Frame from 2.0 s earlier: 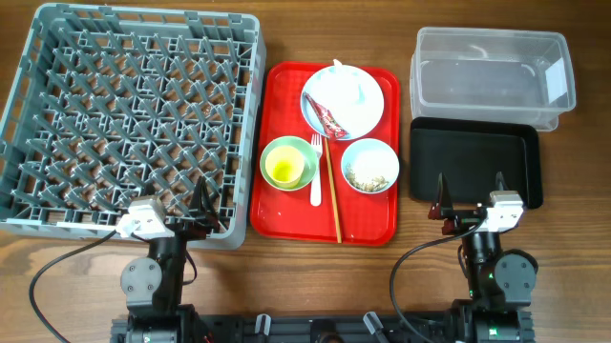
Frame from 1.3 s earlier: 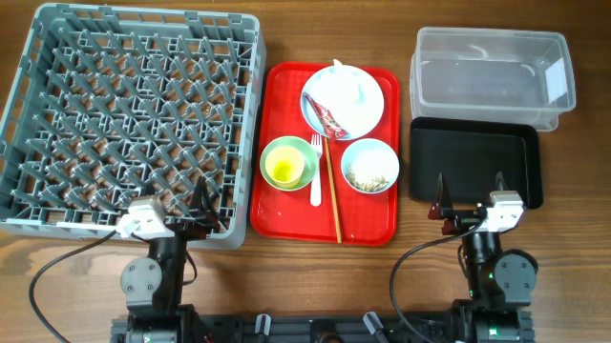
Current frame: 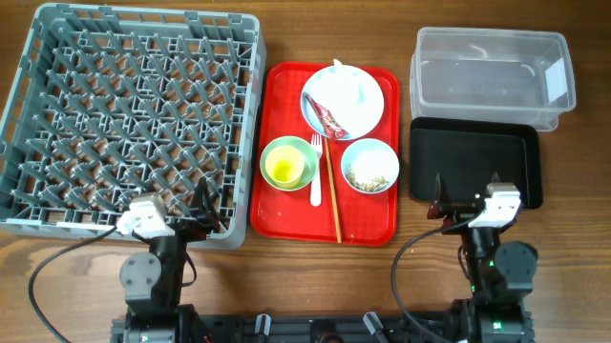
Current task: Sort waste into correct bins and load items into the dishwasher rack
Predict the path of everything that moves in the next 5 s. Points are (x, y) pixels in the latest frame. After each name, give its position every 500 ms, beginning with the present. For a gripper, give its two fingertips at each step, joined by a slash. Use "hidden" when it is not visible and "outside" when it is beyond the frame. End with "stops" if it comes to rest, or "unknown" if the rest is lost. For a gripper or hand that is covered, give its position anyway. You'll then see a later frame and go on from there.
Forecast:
crumpled white napkin: (341, 84) (341, 84) (341, 84) (341, 84) (341, 84) (341, 84) (348, 79) (387, 54) (425, 29) (441, 35) (441, 62)
robot's left gripper: (154, 186)/(201, 180) (150, 171)/(197, 160) (150, 166)/(199, 152) (155, 170)/(203, 156) stops
robot's right gripper: (440, 174)/(492, 174) (438, 145)/(490, 145) (433, 119)/(484, 118) (429, 118)/(479, 116) (388, 90)/(436, 79) (338, 62)/(381, 46) (335, 85)/(361, 78) (349, 95)/(350, 95) (414, 42)/(415, 42) (417, 39)/(462, 48) (322, 93)/(360, 79)

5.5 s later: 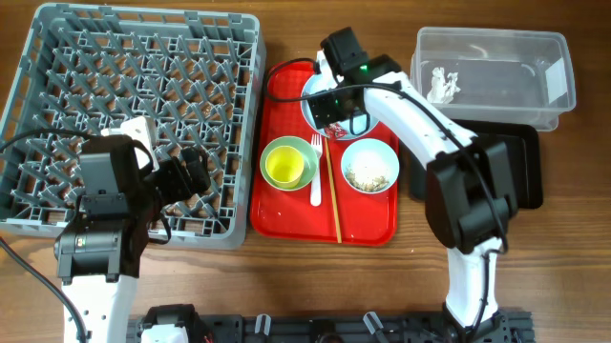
red wrapper: (327, 117) (337, 112) (361, 96) (458, 51) (471, 48) (460, 71) hidden hidden (463, 84) stops
robot's right gripper: (316, 117)/(344, 108) (327, 123)/(336, 121) (354, 101)/(354, 101) (458, 52)/(458, 52) (467, 51)/(467, 52) (448, 48)/(478, 65) (415, 78)/(451, 89) (344, 142)/(376, 139) (334, 170)/(356, 168) (334, 176)/(348, 175) (341, 176)/(344, 176)

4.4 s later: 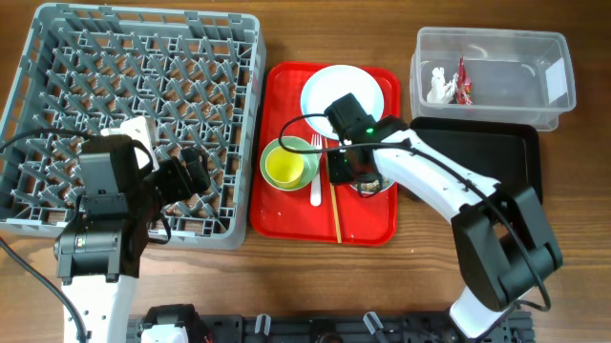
light blue bowl: (369, 167) (369, 170) (367, 165) (397, 138) (427, 145) (451, 143) (474, 136) (481, 140) (473, 136) (453, 129) (404, 108)
rice and food scraps: (369, 173) (369, 177) (367, 171) (398, 145) (434, 152) (448, 159) (457, 164) (463, 165) stops
robot's right gripper: (335, 176)/(350, 175) (340, 176)/(345, 176) (344, 171)/(345, 171) (371, 127)/(371, 127) (418, 132)/(418, 132) (443, 133)/(443, 133) (490, 119)/(490, 120) (505, 119)/(505, 120) (481, 121)/(480, 121) (473, 113)/(473, 113) (393, 101)/(393, 101)

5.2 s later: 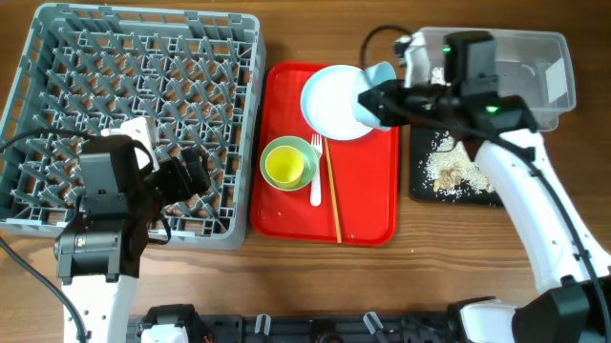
light blue bowl: (376, 95) (362, 87) (353, 103) (346, 111) stops
yellow cup: (284, 165) (284, 165) (284, 165) (284, 165) (284, 165) (284, 152) (282, 118) (277, 93) (268, 96) (262, 102) (259, 108)
robot's left gripper: (155, 169)/(203, 156) (155, 170)/(203, 156) (155, 170)/(203, 156) (155, 170)/(204, 156) (155, 170)/(204, 156) (155, 170)/(204, 156) (157, 165)/(204, 150) (212, 112)/(246, 112) (247, 103)/(261, 126) (250, 103)/(262, 130) (251, 105)/(260, 128)
robot's right gripper: (359, 98)/(360, 98) (337, 86)/(337, 86) (326, 118)/(328, 117) (322, 117)/(339, 113) (288, 150)/(309, 142) (303, 167)/(303, 167) (313, 111)/(313, 111) (288, 98)/(288, 98) (280, 101)/(280, 102) (270, 111)/(270, 111) (269, 114)/(270, 114)

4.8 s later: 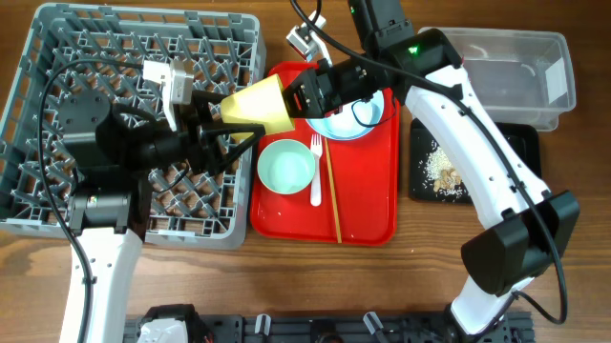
yellow cup: (258, 108) (260, 108) (251, 109) (219, 113) (180, 129) (152, 152) (158, 172) stops
robot's left gripper: (251, 104)/(261, 129) (251, 106)/(260, 127) (252, 107)/(260, 126) (219, 107)/(236, 108) (151, 157)/(173, 144) (136, 170)/(160, 156) (143, 188)/(166, 175) (136, 192)/(179, 168) (173, 127)/(220, 111) (272, 139)/(317, 143) (302, 177)/(328, 183)
robot's right gripper: (269, 113)/(269, 113) (269, 114)/(270, 114) (268, 113)/(271, 115) (317, 96)/(331, 103) (404, 100)/(426, 105) (431, 100)/(459, 105) (431, 101)/(459, 105) (431, 102)/(459, 107) (421, 101)/(471, 108) (459, 91)/(508, 111) (459, 91)/(509, 112)

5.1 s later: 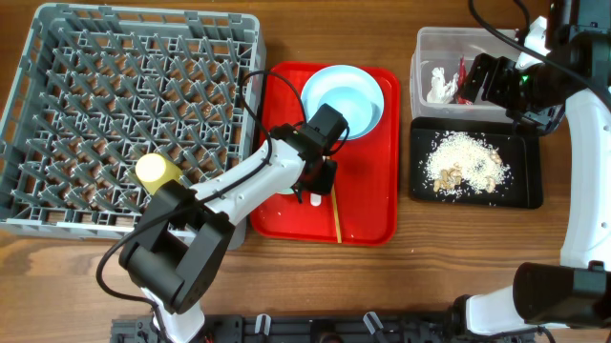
light green bowl: (286, 167) (285, 167) (294, 163) (305, 158) (304, 158) (303, 159) (300, 161) (271, 140) (211, 92) (189, 81) (184, 86)
robot's left gripper: (307, 180)/(323, 184) (309, 177)/(309, 177) (327, 144)/(327, 144) (279, 93)/(279, 93) (316, 130)/(322, 131) (322, 157)/(343, 162) (328, 167)/(329, 167) (323, 148)/(324, 148) (234, 69)/(234, 69) (181, 56)/(181, 56) (182, 70)/(182, 70)

